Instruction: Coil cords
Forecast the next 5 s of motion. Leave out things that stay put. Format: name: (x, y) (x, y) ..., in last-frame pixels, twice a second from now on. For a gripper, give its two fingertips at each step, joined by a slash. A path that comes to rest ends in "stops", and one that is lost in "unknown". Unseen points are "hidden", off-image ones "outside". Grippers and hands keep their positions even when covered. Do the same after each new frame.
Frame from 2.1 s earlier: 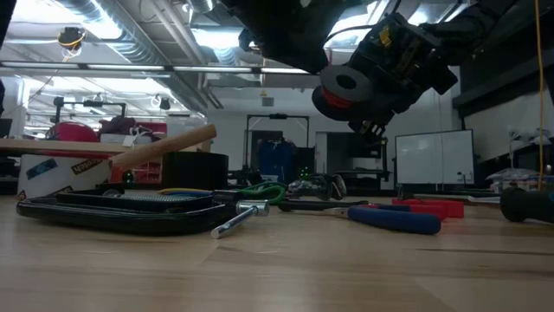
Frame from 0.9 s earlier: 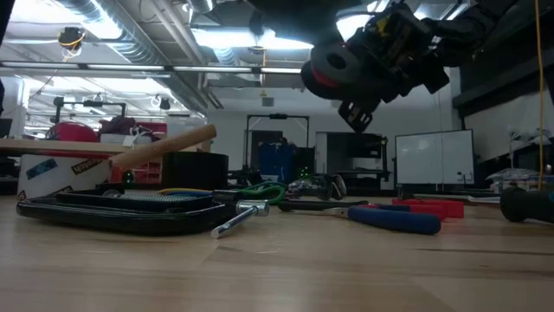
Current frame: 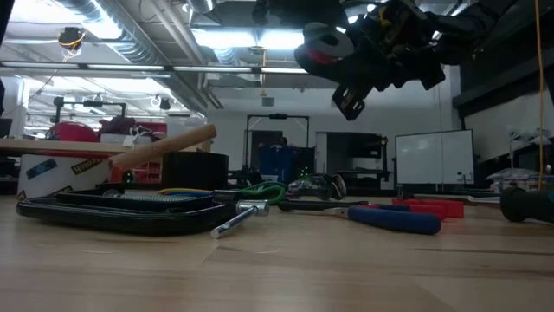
black spool of red wire: (324, 51) (325, 53) (330, 70) (333, 81) (331, 78) (325, 72) (314, 58) (303, 44) (299, 35) (300, 23) (301, 9)
robot's left gripper: (336, 27)/(346, 25) (339, 28)/(347, 25) (337, 44)/(343, 41) (339, 57)/(344, 53) (341, 58)/(346, 55) (336, 17)/(340, 14) (339, 21)/(349, 18) (355, 14)/(365, 15) (356, 16)/(364, 20) (359, 13)/(363, 15) (365, 1)/(365, 1)
robot's right gripper: (329, 73)/(329, 73) (330, 75)/(330, 76) (338, 92)/(338, 93) (339, 104)/(339, 104) (338, 102)/(338, 102) (332, 104)/(332, 104) (314, 80)/(313, 80) (310, 67)/(310, 67) (308, 55)/(308, 55) (306, 47)/(306, 47) (304, 40)/(304, 40)

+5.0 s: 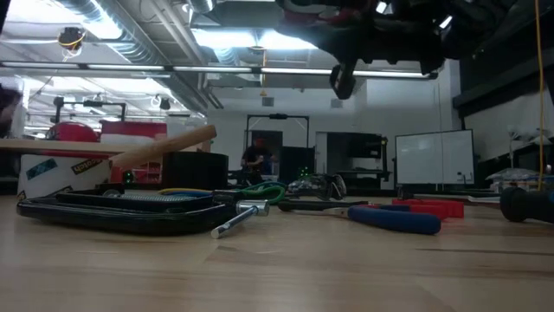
black spool of red wire: (301, 8) (312, 3) (321, 4) (335, 22) (346, 48) (345, 83) (347, 93) (343, 86) (322, 74) (301, 62) (289, 50)
robot's left gripper: outside (347, 1)/(348, 1) outside outside (316, 3)/(316, 3) (341, 38)/(341, 38) (341, 60)/(342, 60) (339, 62)/(344, 58) (330, 63)/(335, 60) (330, 55)/(337, 49) (334, 57)/(343, 49)
robot's right gripper: (303, 38)/(303, 38) (308, 25)/(308, 25) (325, 15)/(325, 15) (338, 55)/(338, 55) (353, 73)/(353, 73) (353, 115)/(352, 115) (357, 120)/(357, 120) (356, 115)/(356, 115) (341, 125)/(341, 125) (316, 93)/(316, 93) (302, 62)/(302, 62)

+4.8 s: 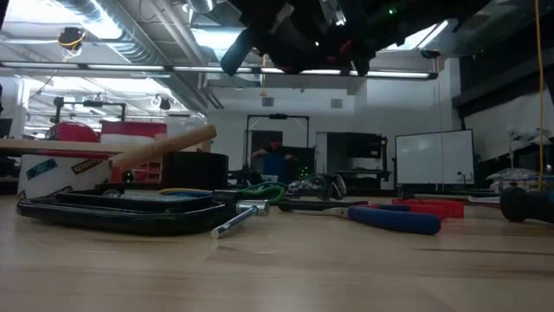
black spool of red wire: (290, 52) (288, 47) (288, 44) (288, 44) (288, 44) (288, 43) (288, 43) (288, 42) (294, 44) (299, 46) (306, 45)
robot's left gripper: (330, 63)/(338, 56) (351, 33)/(359, 23) (348, 39)/(356, 30) (349, 41)/(353, 38) (345, 46)/(346, 45) (337, 60)/(340, 57) (335, 69)/(355, 47) (344, 58)/(364, 34) (347, 54)/(358, 42) (347, 51)/(347, 50) (280, 94)/(280, 94)
robot's right gripper: (304, 67)/(304, 67) (302, 62)/(302, 62) (300, 60)/(300, 60) (300, 60)/(300, 60) (300, 60)/(301, 60) (300, 60)/(300, 60) (300, 60)/(300, 60) (300, 59)/(300, 60) (300, 58)/(300, 59) (301, 60)/(301, 61) (319, 69)/(319, 69)

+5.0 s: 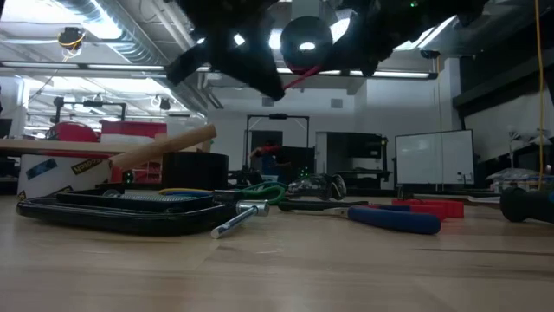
black spool of red wire: (306, 45) (330, 81) (338, 98) (321, 92) (306, 66) (300, 44) (295, 25) (293, 10) hidden hidden hidden
robot's left gripper: (280, 94)/(280, 94) (275, 91)/(275, 91) (305, 61)/(305, 61) (309, 61)/(311, 59) (354, 4)/outside (349, 32)/(363, 14) (338, 35)/(348, 19) (340, 36)/(350, 20) (345, 25)/(354, 7) (347, 17)/outside (345, 23)/(353, 6)
robot's right gripper: (319, 69)/(319, 69) (344, 100)/(344, 100) (355, 120)/(355, 120) (339, 115)/(339, 116) (314, 81)/(314, 81) (318, 55)/(318, 55) (320, 47)/(320, 47) (318, 40)/(318, 40) stops

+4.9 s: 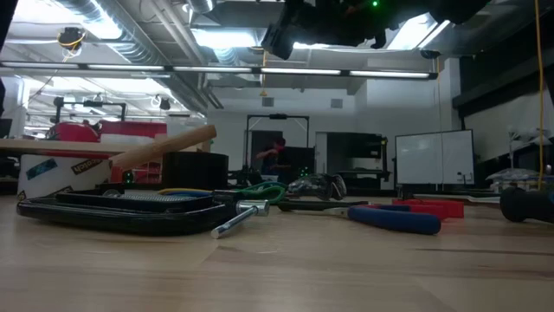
black spool of red wire: hidden hidden hidden (295, 14) (299, 30) (302, 49) (306, 58) (310, 67) (313, 76) stops
robot's left gripper: (345, 23)/(353, 6) (342, 24)/(349, 12) (344, 19)/(344, 19) (329, 49)/(329, 49) (289, 67)/(290, 67) (281, 87)/(282, 87) (322, 96)/(336, 85) (325, 94)/(337, 86) (326, 111)/(336, 103) (344, 75)/(354, 63) (354, 35)/(364, 20)
robot's right gripper: (315, 38)/(315, 38) (316, 34)/(316, 34) (316, 34)/(316, 34) (318, 44)/(318, 44) (311, 56)/(311, 56) (315, 68)/(315, 68) (317, 73)/(317, 73) (327, 90)/(327, 90) (330, 93)/(330, 93) (332, 96)/(332, 96) (328, 91)/(328, 91)

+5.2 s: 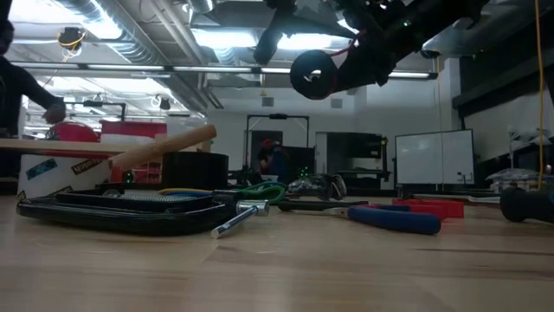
black spool of red wire: (313, 75) (308, 63) (308, 65) (312, 73) (306, 53) (309, 50) (328, 56) (346, 40) (351, 29) (356, 25) (361, 24)
robot's left gripper: (354, 34)/(364, 20) (354, 38)/(364, 24) (355, 35)/(359, 29) (338, 60)/(338, 60) (324, 74)/(325, 74) (292, 95)/(292, 95) (287, 87)/(287, 87) (308, 57)/(308, 57) (318, 41)/(318, 41) (318, 41)/(318, 41) (312, 46)/(312, 46)
robot's right gripper: (328, 91)/(328, 91) (322, 81)/(322, 81) (322, 81)/(322, 81) (325, 87)/(325, 87) (317, 73)/(317, 73) (321, 78)/(321, 78) (345, 88)/(345, 88) (361, 68)/(361, 68) (362, 60)/(362, 60) (369, 59)/(369, 59) (377, 56)/(377, 56)

